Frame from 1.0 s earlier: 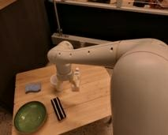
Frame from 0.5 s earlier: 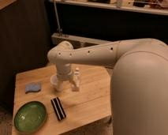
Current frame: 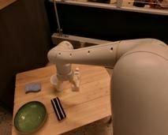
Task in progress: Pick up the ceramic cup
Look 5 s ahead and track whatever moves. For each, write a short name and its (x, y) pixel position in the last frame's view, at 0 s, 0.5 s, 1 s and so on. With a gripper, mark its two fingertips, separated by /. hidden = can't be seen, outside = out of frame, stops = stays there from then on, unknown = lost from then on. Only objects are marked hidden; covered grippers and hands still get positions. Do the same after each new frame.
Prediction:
robot's right gripper: (59, 86)/(76, 84) (59, 86)/(76, 84) (59, 86)/(76, 84) (60, 80)/(76, 79) (68, 68)/(83, 69) (67, 67)/(81, 69) (62, 69)/(76, 71) (59, 72)/(73, 73) (58, 76)/(71, 77) (56, 79)/(69, 79) (62, 81)/(66, 81)

